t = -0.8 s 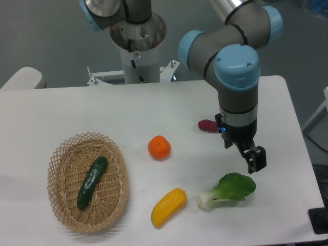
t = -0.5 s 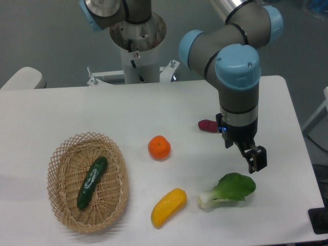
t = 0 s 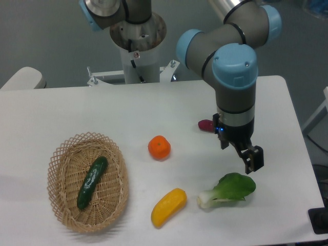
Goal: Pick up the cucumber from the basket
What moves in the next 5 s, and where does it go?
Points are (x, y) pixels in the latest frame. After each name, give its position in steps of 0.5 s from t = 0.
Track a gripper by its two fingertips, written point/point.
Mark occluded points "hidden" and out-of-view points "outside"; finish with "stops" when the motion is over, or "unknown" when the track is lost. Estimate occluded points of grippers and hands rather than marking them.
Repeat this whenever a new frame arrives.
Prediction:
green cucumber: (92, 182) (92, 182) (92, 182) (92, 182) (92, 182) (92, 182) (92, 182) (92, 186) (130, 186) (187, 173) (223, 164)
gripper: (248, 171)/(226, 148) (215, 175)/(187, 159) (149, 170)/(119, 162) (116, 169)/(89, 161) (108, 180)/(84, 170) (107, 181)/(83, 171) (99, 179)/(90, 175) (95, 181)/(93, 180) (132, 180)/(131, 179) (202, 169)/(200, 167) (231, 158)/(229, 157)

